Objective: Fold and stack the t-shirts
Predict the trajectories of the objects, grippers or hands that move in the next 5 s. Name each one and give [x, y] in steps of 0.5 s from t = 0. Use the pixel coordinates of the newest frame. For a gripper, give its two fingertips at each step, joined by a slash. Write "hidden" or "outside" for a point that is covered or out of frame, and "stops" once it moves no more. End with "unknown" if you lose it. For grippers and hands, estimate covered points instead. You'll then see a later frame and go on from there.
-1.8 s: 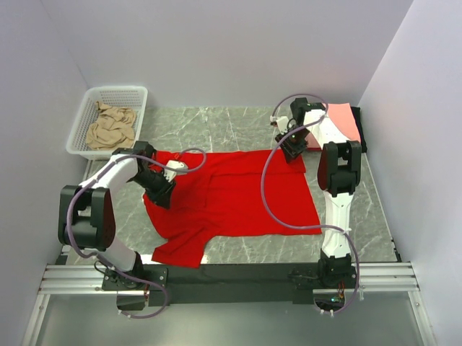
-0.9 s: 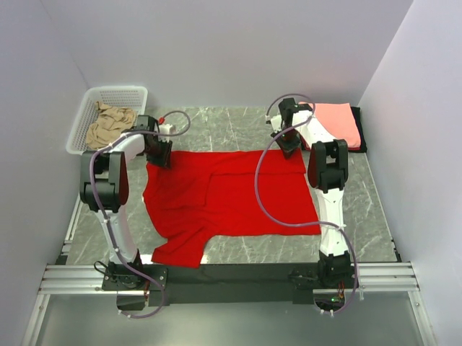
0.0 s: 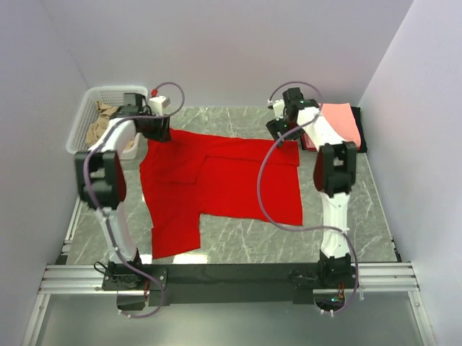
red t-shirt: [214, 185] [214, 185] [214, 185] [214, 185] [214, 185] [214, 185] [214, 188] [215, 182] [214, 175] stops
robot's left gripper: [162, 136]/[171, 139] [146, 185]/[151, 191] [146, 190]/[150, 198] [146, 193]/[150, 202] [154, 204]/[157, 214] [156, 208]/[156, 211] [152, 214]/[152, 214] [150, 199]/[150, 199] [151, 177]/[151, 177] [152, 170]/[153, 171] [150, 163]/[153, 167]
robot's right gripper: [278, 147]/[292, 140] [282, 201]/[286, 193] [293, 230]/[297, 221] [297, 224]/[297, 224] [297, 224]/[297, 224] [299, 222]/[299, 222] [305, 218]/[305, 218] [307, 202]/[307, 202] [305, 185]/[305, 185] [300, 171]/[300, 171] [301, 174]/[304, 170]

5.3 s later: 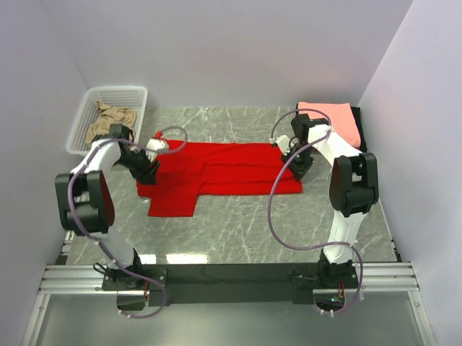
red t-shirt: [212, 172] [213, 172] [213, 172] [216, 169] [217, 167] [217, 167] [217, 167] [217, 167] [217, 169] [224, 178] [228, 181]
robot's left gripper: [152, 176]/[156, 183] [170, 201]/[172, 214] [175, 205]/[177, 210] [177, 169]/[177, 169] [177, 144]/[177, 144] [176, 136]/[176, 137] [179, 161]/[183, 169] [159, 154]/[165, 158] [162, 167]/[169, 169] [167, 180]/[172, 181] [171, 169]/[174, 170]
robot's right gripper: [297, 181]/[299, 179] [293, 186]/[295, 184] [292, 187]/[295, 185] [292, 187]/[296, 185] [290, 186]/[299, 180] [289, 180]/[298, 173] [289, 178]/[298, 172] [285, 169]/[291, 164] [283, 172]/[284, 172] [284, 213]/[284, 213] [286, 200]/[286, 200]

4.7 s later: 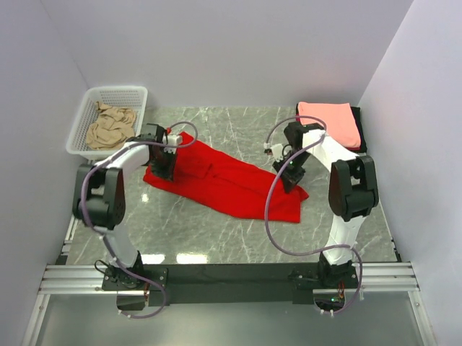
red t-shirt: [226, 181] [229, 182] [226, 181] [229, 173] [229, 179] [226, 182] [223, 181] [219, 173] stops
robot's left gripper: [170, 179]/[173, 180] [171, 168]/[173, 169] [168, 167]/[171, 168] [174, 136]/[183, 139] [168, 121]/[180, 125] [188, 153]/[196, 156] [194, 139]/[204, 142] [190, 129]/[203, 135] [174, 133]/[186, 147] [170, 204]/[173, 222] [184, 227]/[181, 243]
robot's right gripper: [286, 193]/[286, 193] [287, 210]/[292, 206] [288, 208]/[297, 199] [283, 192]/[285, 190] [274, 213]/[274, 213] [262, 225]/[264, 222] [269, 204]/[271, 202] [256, 204]/[260, 200] [249, 212]/[250, 209] [244, 231]/[247, 223] [260, 239]/[258, 225]

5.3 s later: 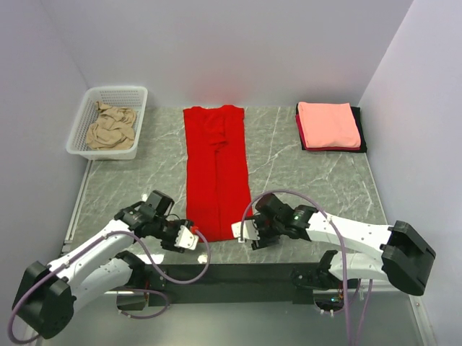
red t-shirt: [219, 173] [219, 173] [218, 173] [217, 172] [216, 165] [216, 156] [216, 151] [216, 150] [216, 150] [215, 153] [215, 158]
robot's left gripper: [192, 234]/[187, 248] [192, 233]/[188, 245] [193, 234]/[193, 235] [192, 233]/[192, 233] [192, 204]/[192, 204] [194, 174]/[194, 174] [193, 151]/[193, 151] [182, 139]/[185, 147] [190, 172]/[192, 178] [192, 193]/[193, 197] [183, 194]/[185, 203]
robot's right gripper: [260, 240]/[257, 226] [255, 237]/[252, 227] [252, 232]/[252, 232] [251, 229]/[251, 229] [249, 199]/[249, 199] [248, 169]/[248, 169] [243, 151]/[243, 151] [247, 152]/[248, 142] [241, 167]/[242, 165] [242, 185]/[243, 185] [251, 195]/[254, 188]

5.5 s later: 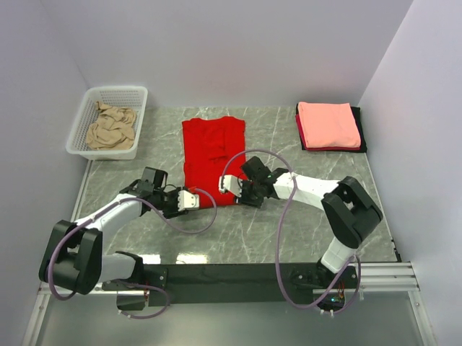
red t-shirt: [214, 162] [214, 169] [214, 177] [214, 188] [214, 188] [214, 186] [214, 180] [219, 199] [217, 202] [214, 198] [217, 190]
robot's left gripper: [187, 203]/[187, 213] [190, 206]/[190, 207] [189, 210]/[189, 210] [183, 228]/[183, 228] [182, 211]/[182, 211] [185, 163]/[185, 163] [187, 165]/[187, 165] [191, 183]/[191, 183] [182, 183]/[182, 183] [183, 178]/[183, 178] [188, 165]/[188, 165]
robot's right gripper: [248, 205]/[249, 197] [248, 201]/[248, 201] [250, 203]/[250, 203] [254, 220]/[254, 220] [254, 210]/[254, 210] [250, 164]/[250, 164] [244, 159]/[244, 159] [251, 180]/[251, 180] [245, 176]/[245, 176] [242, 177]/[242, 177] [249, 170]/[249, 170]

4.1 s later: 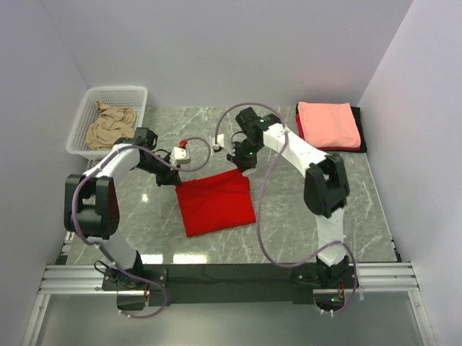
red t-shirt: [216, 203] [213, 196] [218, 188] [220, 186] [221, 186] [222, 185] [222, 182] stops
robot's left gripper: [181, 184]/[181, 184] [184, 174]/[184, 174] [190, 162]/[190, 162] [187, 155]/[191, 158] [194, 147]/[198, 147] [201, 167]/[203, 165] [201, 159]/[203, 158] [204, 179]/[206, 176] [212, 182]/[214, 181] [209, 200]/[212, 197] [202, 191]/[204, 189]
robot's right gripper: [241, 171]/[241, 171] [244, 177]/[244, 177] [251, 168]/[251, 168] [254, 163]/[256, 158] [243, 149]/[246, 148] [236, 166]/[238, 166] [239, 160]/[242, 161] [234, 176]/[237, 178] [228, 186]/[231, 187] [233, 195]/[235, 197] [252, 202]/[254, 203]

